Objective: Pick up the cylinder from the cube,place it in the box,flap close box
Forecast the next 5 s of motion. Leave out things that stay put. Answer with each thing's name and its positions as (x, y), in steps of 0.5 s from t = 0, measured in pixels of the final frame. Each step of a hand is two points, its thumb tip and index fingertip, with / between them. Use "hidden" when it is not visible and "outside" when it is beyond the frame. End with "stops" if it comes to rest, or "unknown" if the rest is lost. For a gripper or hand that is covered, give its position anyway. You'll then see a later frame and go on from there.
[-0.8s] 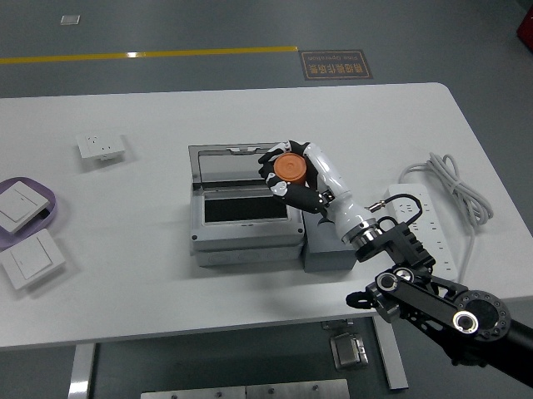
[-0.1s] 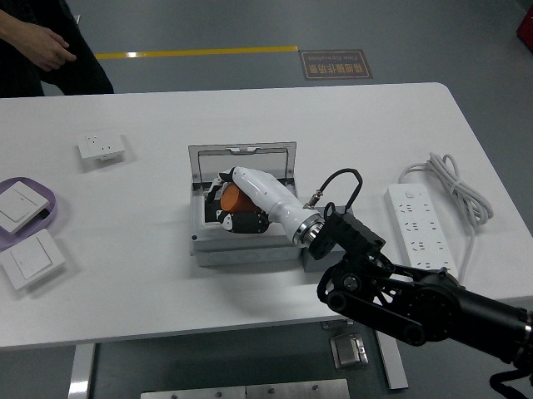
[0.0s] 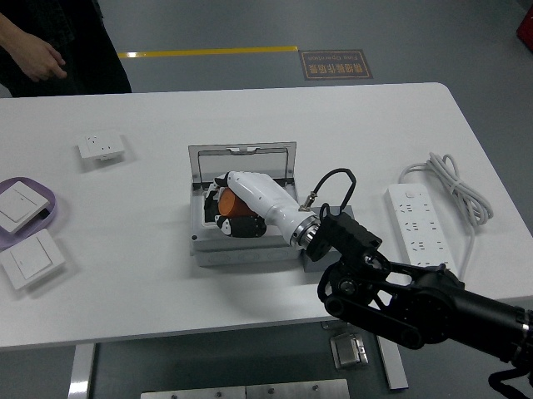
orange cylinder: (237, 203) (240, 204) (244, 207) (249, 216) hidden hidden hidden hidden hidden hidden hidden
transparent hinged box lid: (243, 164) (243, 164) (243, 164) (243, 164) (243, 164) (243, 167) (244, 182) (247, 202) stops
white and black robot hand: (217, 219)/(207, 198) (221, 220)/(209, 197) (222, 221)/(212, 195) (209, 211)/(213, 179) (209, 170)/(218, 137) (223, 163)/(231, 134) (232, 186)/(236, 155) (240, 216)/(243, 185) (339, 173)/(332, 140) (424, 136)/(415, 103) (467, 117)/(463, 83)
human hand on the left: (65, 63)/(66, 76) (111, 76)/(107, 86) (160, 97)/(150, 108) (211, 145)/(189, 165) (217, 145)/(191, 184) (219, 145)/(191, 184) (220, 146)/(191, 184) (186, 141)/(153, 170) (139, 97)/(124, 111) outside outside
human hand on the right: outside outside (266, 121)/(275, 140) (274, 143)/(298, 179) (273, 141)/(299, 179) (276, 143)/(299, 180) (280, 143)/(304, 175) (286, 146)/(306, 166) outside outside outside

